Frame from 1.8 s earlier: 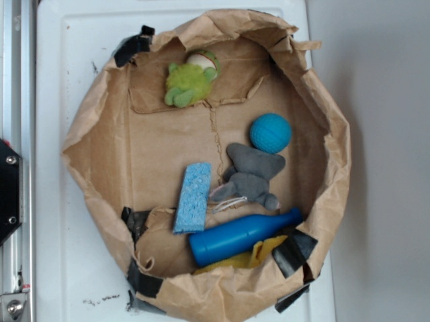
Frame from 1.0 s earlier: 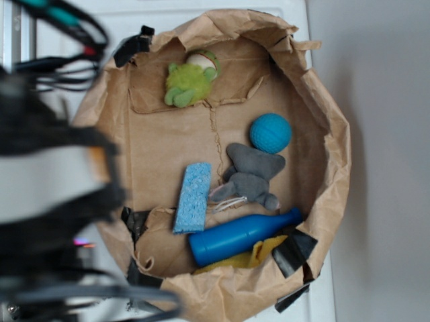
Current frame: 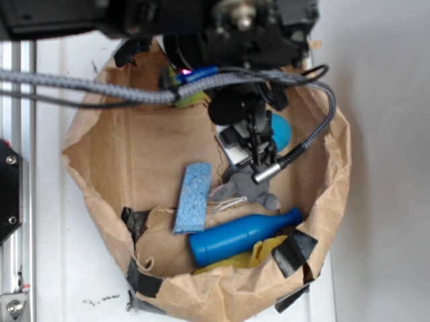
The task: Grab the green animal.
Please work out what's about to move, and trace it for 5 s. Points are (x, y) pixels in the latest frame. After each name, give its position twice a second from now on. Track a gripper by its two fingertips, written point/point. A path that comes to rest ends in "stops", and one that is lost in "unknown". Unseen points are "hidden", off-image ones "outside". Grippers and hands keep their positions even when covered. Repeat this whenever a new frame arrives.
green plush frog: (192, 78) (192, 78) (192, 78) (192, 78) hidden (192, 78) (192, 78) (192, 79) (190, 85) (188, 90) (186, 91)
blue dimpled ball: (270, 133) (270, 133) (270, 133) (270, 133) (270, 133) (270, 133) (270, 133) (269, 133) (264, 134) (259, 135) (270, 136)
robot's right gripper: (182, 80)/(221, 148) (183, 78)/(222, 145) (168, 88)/(205, 141) (179, 110)/(217, 160) (183, 129)/(225, 180) (187, 107)/(227, 157) (179, 68)/(218, 120) (181, 54)/(217, 104) (187, 62)/(218, 111) (178, 72)/(199, 122) (175, 80)/(190, 117)

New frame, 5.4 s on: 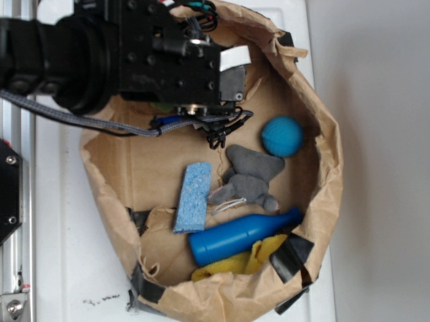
green plush frog: (183, 91) (182, 102) (184, 135) (180, 143) (181, 143) (182, 143) (183, 144) (184, 144) (185, 145) (186, 148) (187, 151)
light blue sponge: (193, 198) (193, 198) (193, 198) (193, 198) (193, 198) (193, 198) (193, 198) (195, 198) (197, 198) (203, 198) (210, 197)
robot's right gripper: (175, 83)/(189, 115) (179, 99)/(194, 128) (169, 136)/(178, 156) (166, 139)/(175, 160) (164, 111)/(182, 159) (150, 107)/(165, 166) (150, 108)/(161, 166) (137, 127)/(148, 185) (134, 129)/(145, 189) (144, 130)/(157, 189) (151, 144)/(164, 199)

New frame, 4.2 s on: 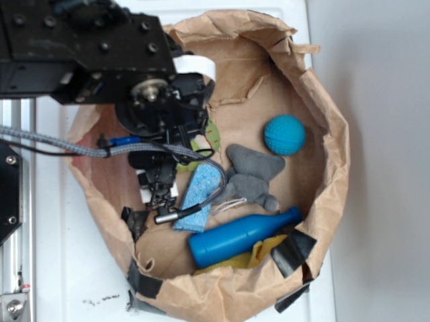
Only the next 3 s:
green plush frog: (185, 146) (187, 149) (188, 152) (201, 156) hidden hidden (216, 121)
blue dimpled ball: (284, 135) (284, 135) (284, 135) (284, 135) (286, 134) (287, 131) (286, 126)
gray plush elephant: (250, 177) (251, 177) (251, 177) (262, 180) (277, 180) (279, 174) (269, 167)
light blue sponge: (198, 198) (205, 198) (213, 197) (228, 198) (242, 197) (241, 192) (235, 188)
blue plastic bottle: (239, 237) (240, 239) (241, 241) (245, 245) (248, 250) (246, 245) (246, 244)
yellow cloth: (244, 262) (246, 263) (247, 264) (250, 265) stops
robot's right gripper: (136, 131)/(147, 191) (149, 135)/(162, 192) (153, 146)/(167, 201) (169, 148)/(183, 199) (183, 160)/(193, 190) (181, 163)/(187, 182) (168, 131)/(174, 149)

